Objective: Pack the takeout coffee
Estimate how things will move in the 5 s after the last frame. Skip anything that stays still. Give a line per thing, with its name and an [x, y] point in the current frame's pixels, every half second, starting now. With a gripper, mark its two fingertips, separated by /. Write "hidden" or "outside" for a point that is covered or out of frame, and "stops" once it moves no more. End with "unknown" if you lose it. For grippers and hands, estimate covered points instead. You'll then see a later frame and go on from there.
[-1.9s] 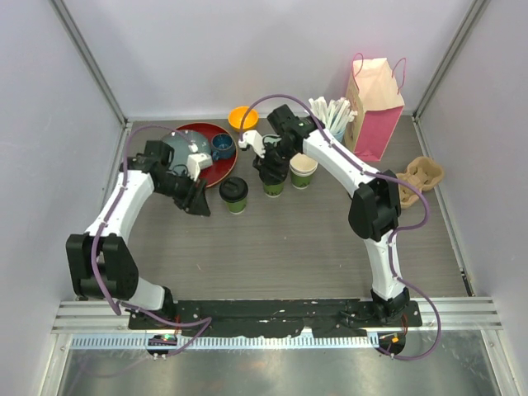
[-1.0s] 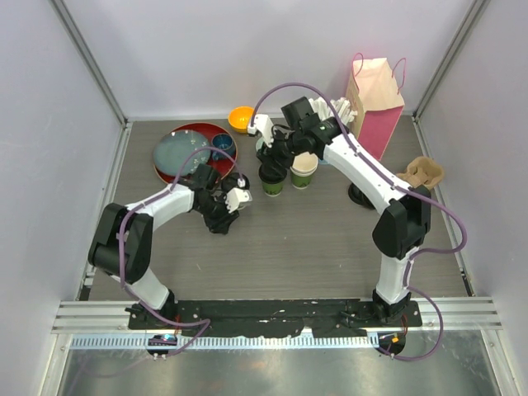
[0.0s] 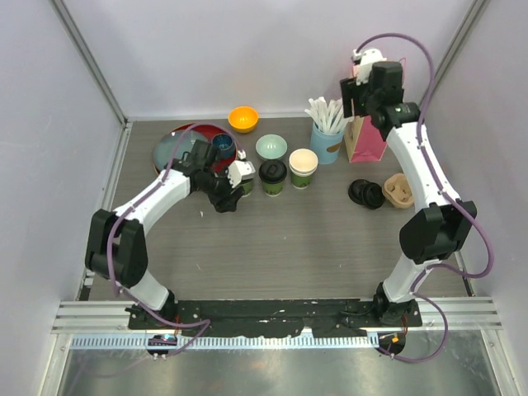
paper bag with pink handles: [373, 112] [374, 113] [376, 113] [403, 61] [323, 67] [256, 171] [237, 215] [233, 225] stops
robot's left gripper: [230, 196]/[236, 210] [226, 199]/[232, 213] [224, 200]/[230, 215] [219, 190]/[228, 203] [184, 156]/[200, 159] [154, 144]/[172, 142] [162, 148]/[178, 147] [166, 152]/[181, 152] [169, 157]/[184, 158] [168, 161]/[182, 164] [163, 163]/[178, 166]
robot's right gripper: [343, 105]/[366, 99] [346, 97]/[364, 93] [365, 99]/[365, 99] [394, 59]/[394, 59] [355, 62]/[355, 62] [261, 184]/[261, 184] [250, 223]/[250, 223] [256, 231]/[245, 201] [347, 133]/[378, 123] [412, 169]/[435, 171] [411, 166]/[433, 166]

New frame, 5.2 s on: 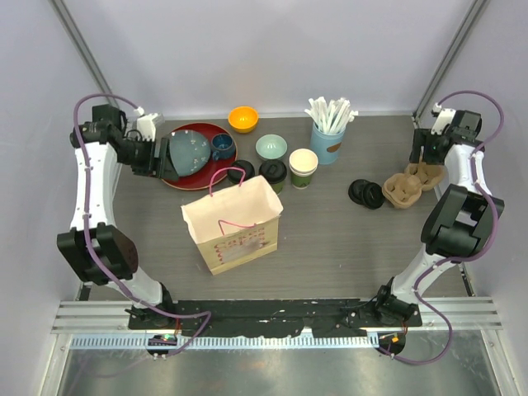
robot's left gripper: [164, 175]/[179, 177] [154, 182]/[173, 186] [151, 165]/[171, 171] [165, 167]/[181, 175] [166, 167]/[182, 175] [167, 167]/[182, 175] [167, 167]/[182, 175] [168, 167]/[183, 176] stops
robot's right gripper: [412, 159]/[434, 160] [405, 130]/[425, 138] [393, 141]/[417, 139] [406, 157]/[428, 148] [400, 180]/[417, 171] [406, 183]/[416, 178] [406, 183]/[420, 175] [407, 183]/[427, 173] [408, 184]/[423, 178] [405, 180]/[418, 178] [403, 181]/[423, 179]

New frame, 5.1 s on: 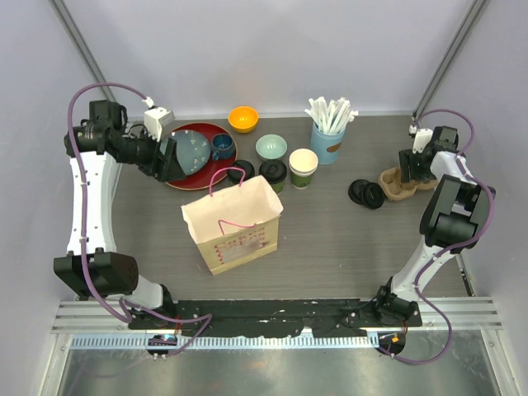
brown pulp cup carrier: [411, 177] [412, 176] [414, 175] [414, 175] [413, 175] [413, 175] [414, 172] [415, 171] [419, 164] [409, 144] [355, 139]
robot's left gripper: [172, 167]/[186, 176] [172, 166]/[186, 176] [172, 166]/[186, 176] [172, 166]/[186, 176] [172, 165]/[186, 175] [172, 165]/[186, 175] [172, 165]/[186, 175] [172, 164]/[186, 175] [172, 164]/[186, 175] [170, 159]/[184, 171] [179, 156]/[193, 174]
robot's right gripper: [403, 181]/[423, 179] [406, 180]/[420, 178] [407, 175]/[423, 173] [407, 175]/[423, 172] [407, 176]/[420, 174] [408, 176]/[419, 174] [409, 173]/[422, 171] [410, 171]/[422, 169] [412, 167]/[424, 165] [417, 141]/[430, 139] [370, 111]/[384, 108]

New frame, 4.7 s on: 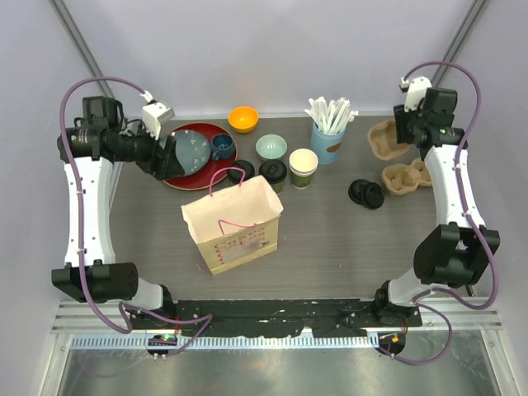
brown pulp cup carrier: [401, 134] [329, 141] [268, 159] [238, 189] [234, 200] [235, 211] [237, 220] [239, 227] stops
robot's left gripper: [171, 159]/[185, 171] [183, 160]/[196, 181] [197, 196]/[207, 212] [207, 208]/[207, 208] [207, 211]/[208, 212] [209, 211]/[209, 211] [209, 211]/[209, 211] [212, 206]/[212, 207] [205, 204]/[216, 216] [215, 217]/[216, 217] [204, 198]/[215, 211]
robot's right gripper: [401, 132]/[414, 129] [343, 110]/[358, 106] [259, 163]/[273, 156] [233, 188]/[247, 181] [232, 196]/[245, 190] [236, 211]/[249, 205] [240, 218]/[252, 211] [241, 232]/[252, 224] stops

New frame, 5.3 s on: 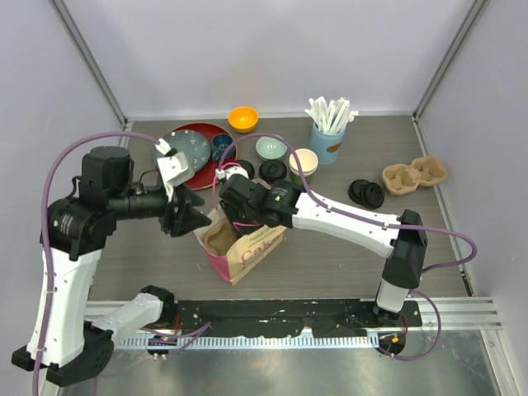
paper bag with pink handles: [239, 231] [239, 231] [239, 231] [239, 231] [235, 227] [231, 220] [231, 219] [231, 221] [233, 221] [233, 225] [234, 228]
robot's left gripper: [207, 202]/[214, 219] [229, 207]/[235, 220] [236, 211]/[241, 223] [241, 229]/[241, 229] [242, 247]/[242, 248] [242, 252]/[242, 252] [239, 252]/[239, 253] [197, 193]/[211, 211] [195, 201]/[199, 206] [203, 205]/[208, 210] [206, 205]/[206, 205]
robot's right gripper: [236, 231]/[247, 224] [233, 229]/[245, 223] [232, 230]/[243, 224] [233, 228]/[244, 223] [226, 221]/[237, 216] [219, 220]/[230, 215] [222, 219]/[233, 215] [227, 226]/[238, 221] [232, 225]/[243, 220] [232, 230]/[243, 225] [235, 233]/[246, 227]

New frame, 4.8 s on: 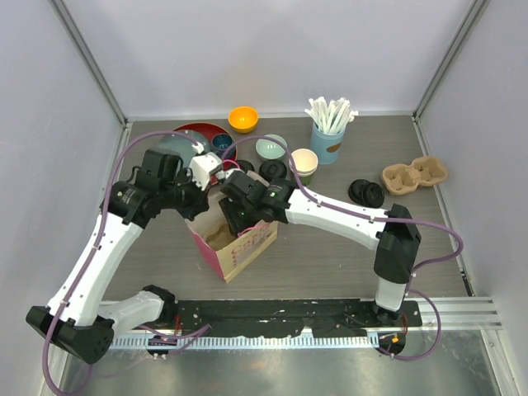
brown pulp cup carrier: [232, 229] [232, 237] [237, 242] [242, 245] [244, 247] hidden hidden hidden hidden hidden hidden
robot's right gripper: [233, 233]/[244, 227] [231, 239]/[241, 231] [240, 246]/[250, 238] [250, 248]/[259, 241] [251, 255]/[260, 248] [248, 258]/[257, 251] [247, 258]/[257, 251] [245, 257]/[257, 249] [235, 251]/[255, 235] [227, 242]/[249, 224] [218, 227]/[240, 206]

